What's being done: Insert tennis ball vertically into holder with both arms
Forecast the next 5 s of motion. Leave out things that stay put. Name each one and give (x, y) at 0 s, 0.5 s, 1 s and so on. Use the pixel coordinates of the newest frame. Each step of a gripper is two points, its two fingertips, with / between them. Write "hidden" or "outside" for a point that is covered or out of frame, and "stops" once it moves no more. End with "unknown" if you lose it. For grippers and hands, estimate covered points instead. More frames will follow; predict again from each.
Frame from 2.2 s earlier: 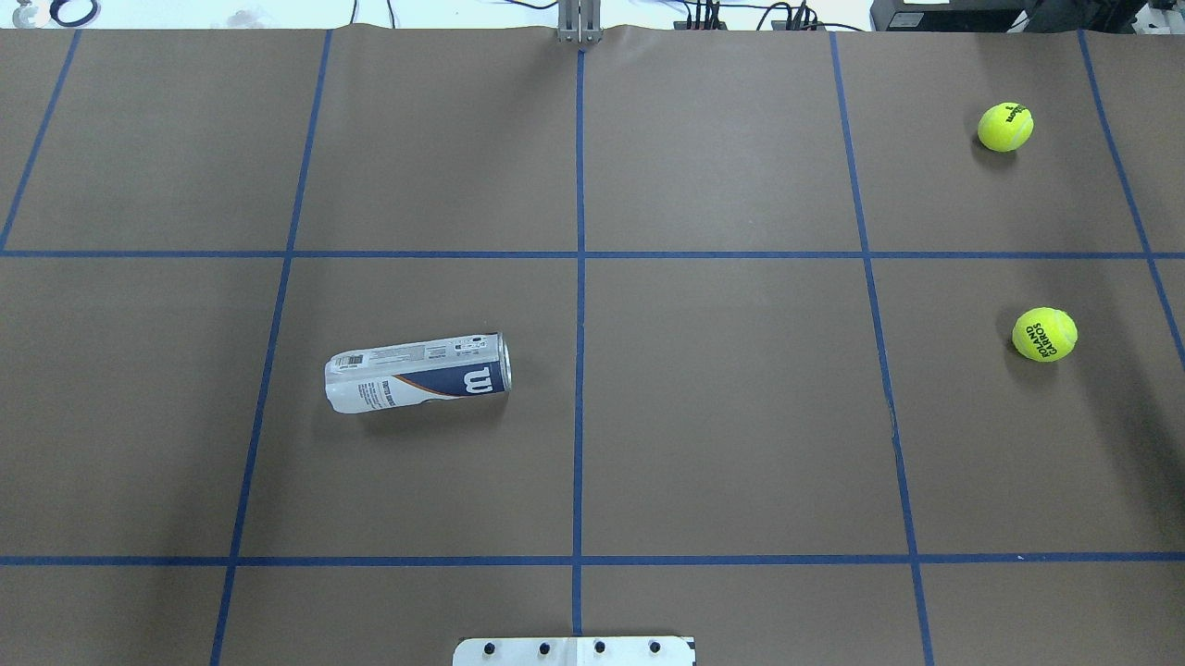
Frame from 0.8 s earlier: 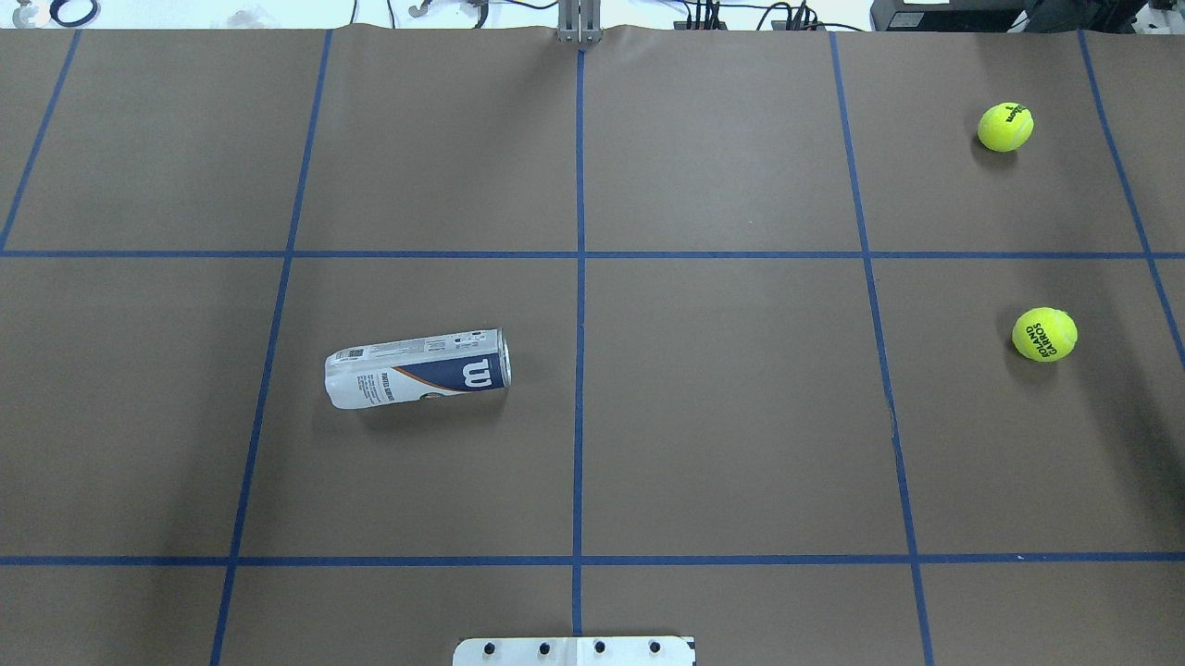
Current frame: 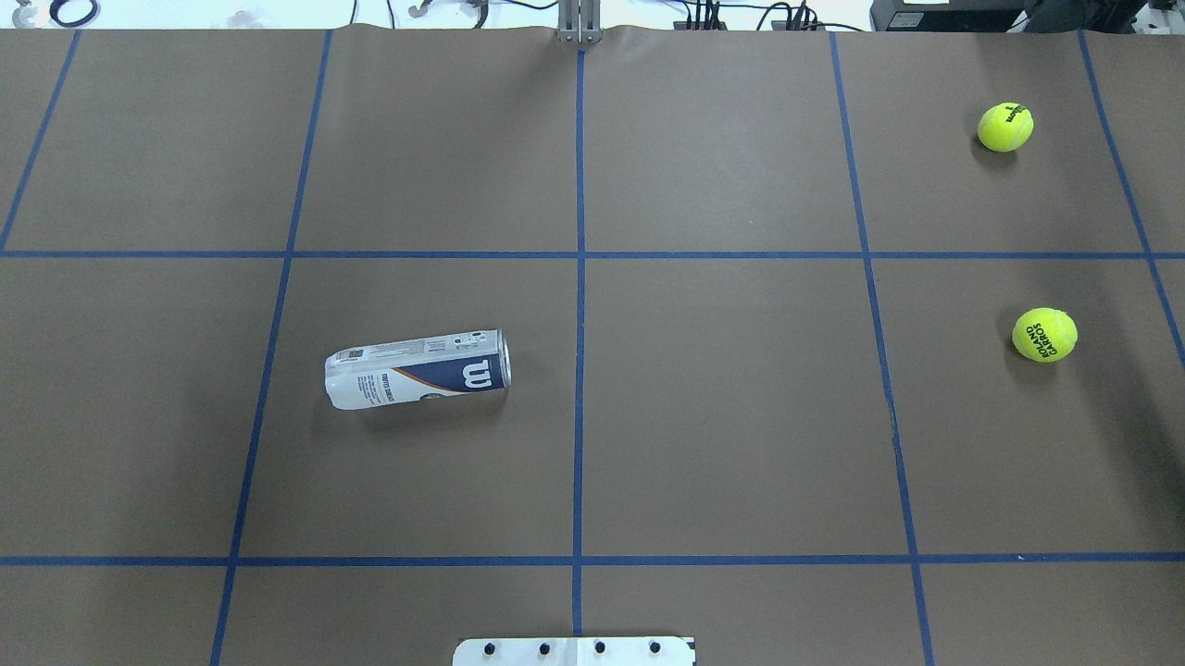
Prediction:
robot's left gripper: outside (193, 259)/(214, 313) (330, 281)/(346, 343) (420, 295)/(440, 361) (482, 340)/(491, 411) (493, 340)/(500, 410) (501, 332)/(508, 400) (502, 323)/(510, 390) stops

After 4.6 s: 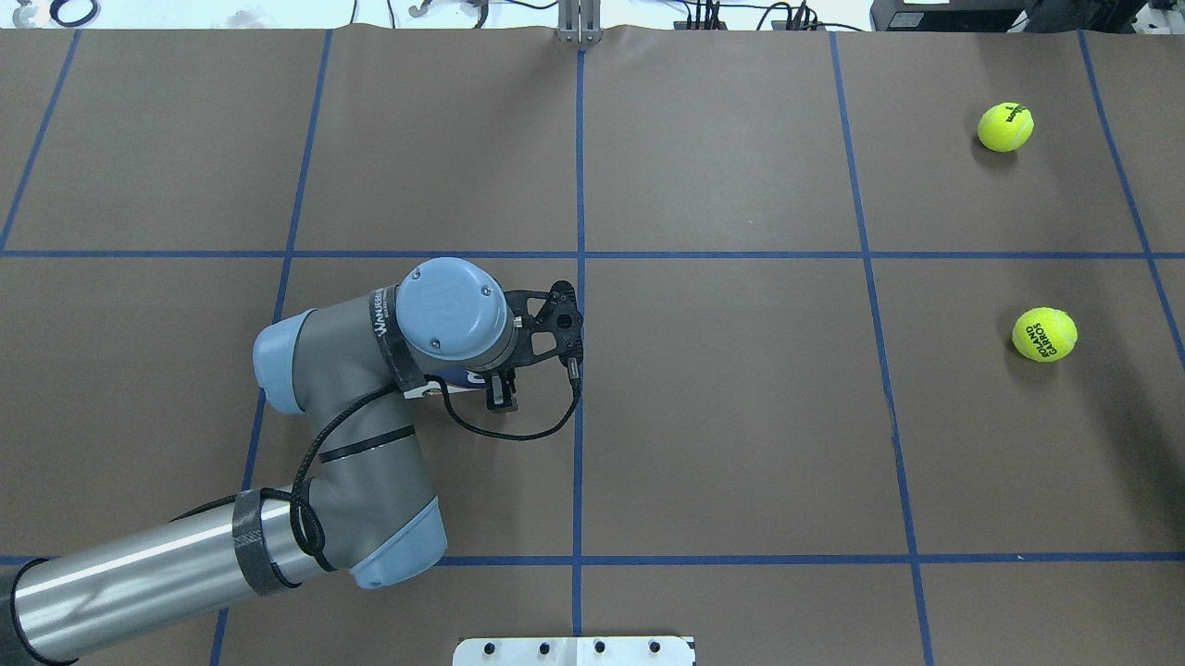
clear Wilson tennis ball can: (418, 361) (419, 358) (425, 350) (474, 313) (539, 252) (565, 233) (588, 270) stops
robot's left gripper: (499, 326)/(506, 389) (499, 329)/(506, 386) (501, 325)/(509, 381) (535, 259)/(552, 316) (567, 176)/(605, 231) (554, 157)/(603, 202) (564, 213)/(615, 253) (567, 215)/(619, 255) (561, 212)/(613, 252) stops
robot's right gripper: outside outside outside outside outside outside (1122, 270)/(1182, 256) (1072, 307)/(1133, 290) (1046, 324)/(1105, 305) (1026, 336)/(1081, 317) (1014, 345)/(1065, 327)

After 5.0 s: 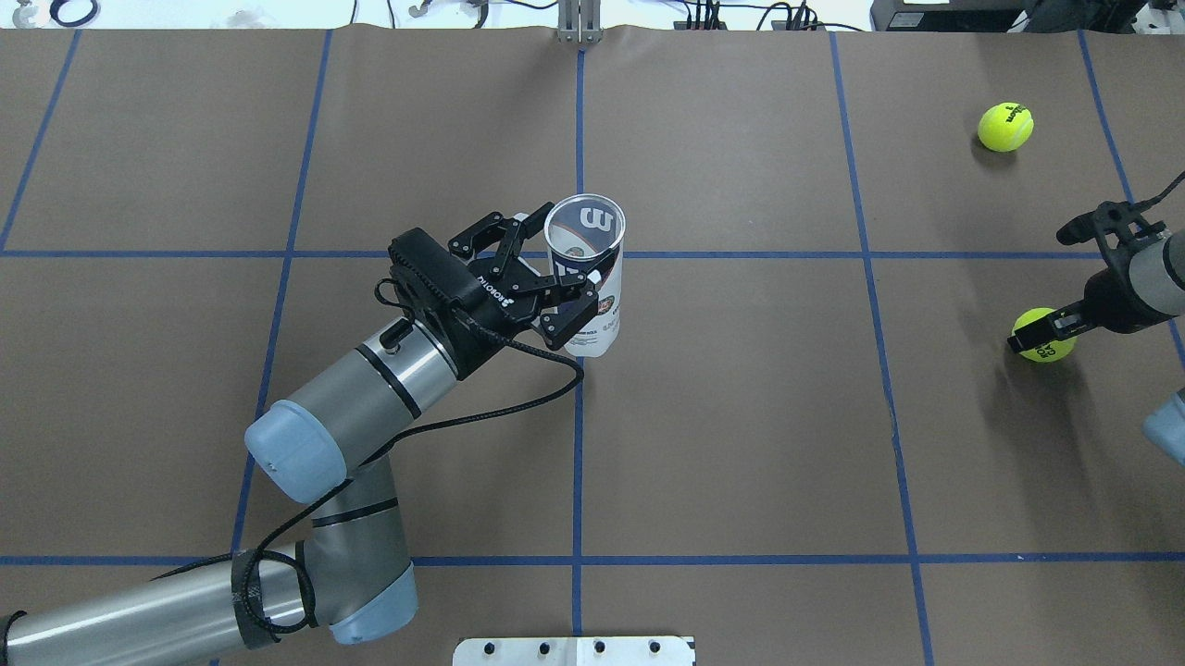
clear Wilson tennis ball can: (585, 279) (582, 293) (580, 298) (579, 297) (579, 295) (583, 297) (584, 296) (590, 309) (594, 321) (594, 327) (594, 333)
yellow Roland Garros tennis ball: (1044, 335) (1033, 317) (991, 269) (941, 230) (886, 212) (829, 210) (790, 206) (769, 202) (740, 205) (706, 216) (672, 228)
robot's left gripper: (555, 213)/(608, 254) (550, 227)/(601, 267) (550, 241)/(602, 280) (545, 238)/(598, 278) (545, 246)/(598, 286) (556, 251)/(609, 290) (552, 246)/(605, 287) (559, 258)/(611, 301) (567, 279)/(619, 323) (567, 285)/(620, 331) (566, 288)/(620, 334)
robot's right gripper: (1014, 345)/(1065, 327) (1008, 329)/(1047, 314) (971, 279)/(1013, 268) (907, 228)/(956, 223) (819, 209)/(872, 213) (768, 205)/(823, 215) (756, 204)/(811, 216) (738, 197)/(795, 209) (702, 202)/(760, 216) (676, 215)/(734, 228) (637, 220)/(697, 235)

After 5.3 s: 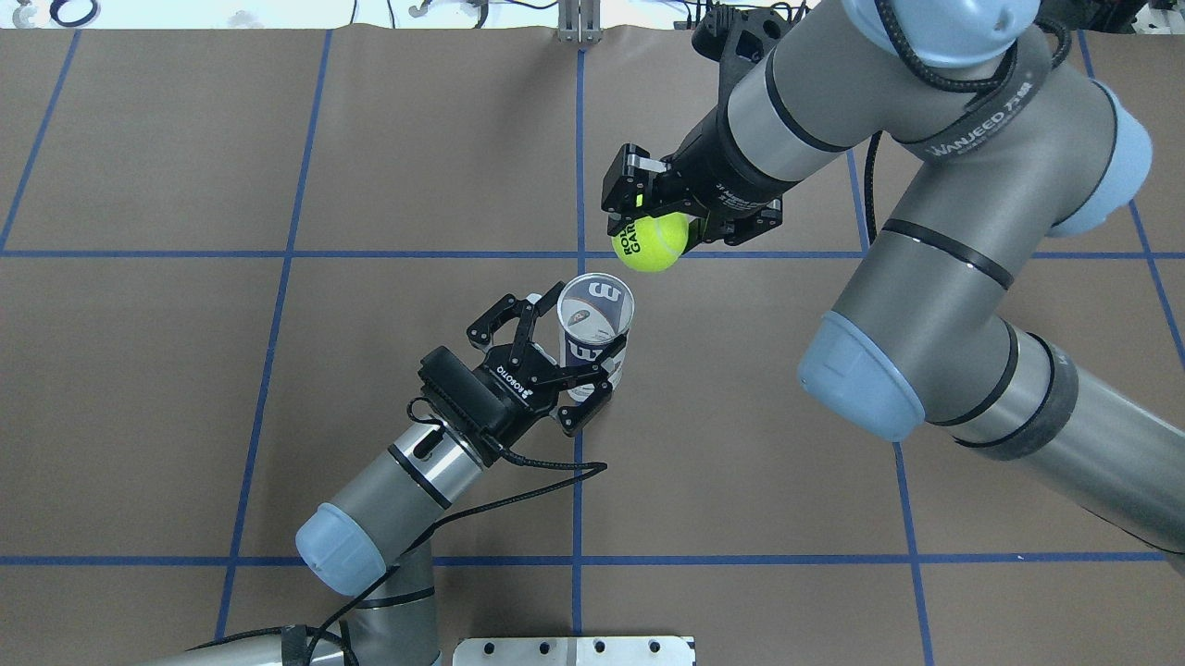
clear Wilson tennis ball can: (594, 337) (598, 345) (598, 350) (598, 351) (598, 353) (598, 356) (598, 359) (594, 361) stops
yellow Roland Garros tennis ball: (650, 235) (623, 258) (611, 281) (613, 308) (611, 318) (603, 347) (594, 376) stops
robot's right gripper: (613, 231)/(674, 246) (588, 253)/(649, 267) (576, 278)/(637, 292) (577, 305)/(639, 318) (577, 316)/(639, 328) (570, 322)/(642, 336) (570, 324)/(644, 337) (596, 298)/(667, 313) (640, 253)/(710, 272) (770, 183)/(834, 194) (932, 121)/(988, 123)

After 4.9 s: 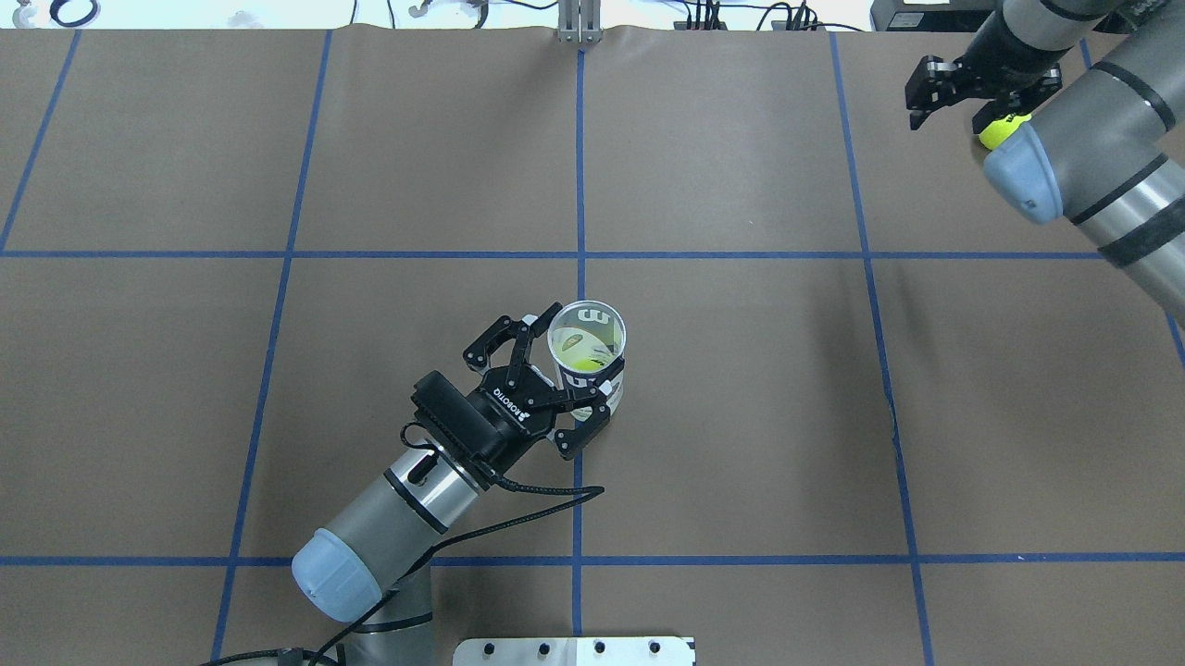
yellow Wilson tennis ball: (1005, 126) (1005, 126) (1005, 126) (1005, 126) (1005, 126) (1002, 123) (972, 109) (863, 156) (714, 244) (642, 291) (616, 314)
robot's right gripper: (907, 128)/(966, 131) (968, 109)/(1021, 110) (989, 112)/(1044, 109) (985, 119)/(1039, 115) (981, 129)/(1034, 125) (983, 129)/(1027, 125) (943, 104)/(989, 106) (814, 161)/(866, 181) (679, 235)/(735, 265) (600, 290)/(658, 318) (588, 303)/(646, 330)

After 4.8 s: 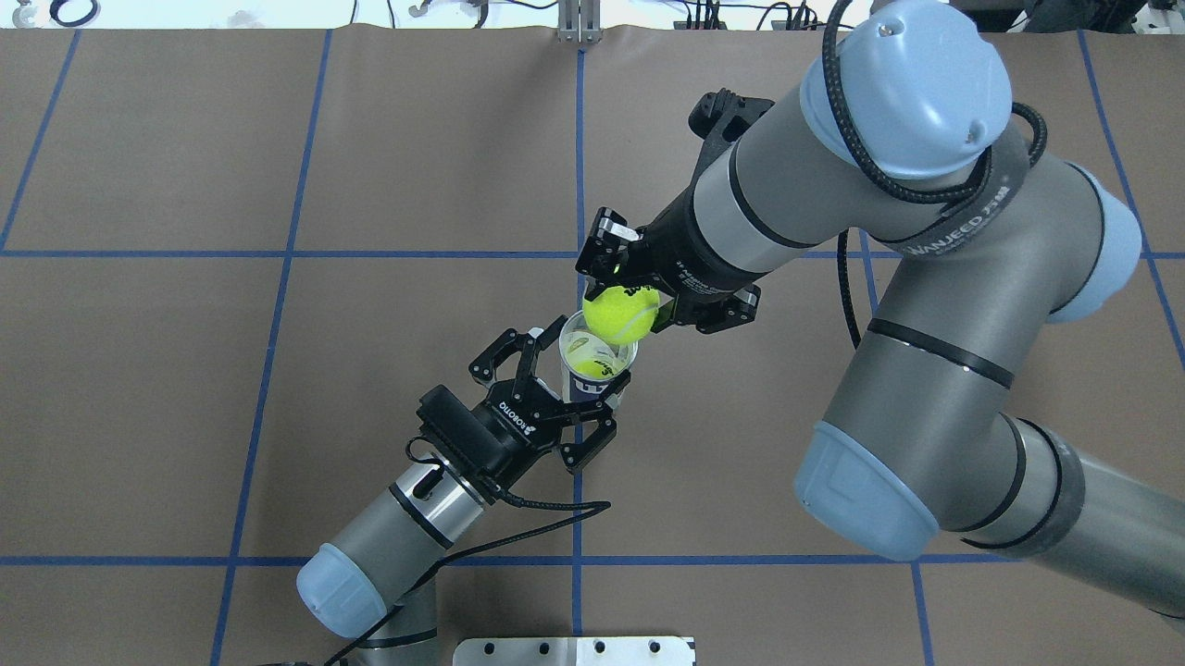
yellow Wilson tennis ball: (620, 309) (612, 319) (605, 323) (597, 340) (589, 355) stops
robot's left gripper: (568, 321)/(625, 370) (565, 316)/(619, 362) (564, 317)/(618, 363) (563, 318)/(617, 364) (562, 318)/(617, 365) (559, 317)/(617, 365) (531, 308)/(595, 362) (395, 270)/(466, 320) (309, 196)/(391, 234) (284, 152)/(368, 192) (279, 149)/(352, 195)
robot's right gripper: (592, 300)/(650, 326) (584, 305)/(642, 332) (573, 310)/(631, 335) (563, 309)/(624, 335) (555, 301)/(640, 338) (577, 280)/(661, 319) (615, 266)/(697, 305) (673, 217)/(753, 257) (801, 169)/(880, 192) (878, 150)/(957, 161) (917, 137)/(997, 143)

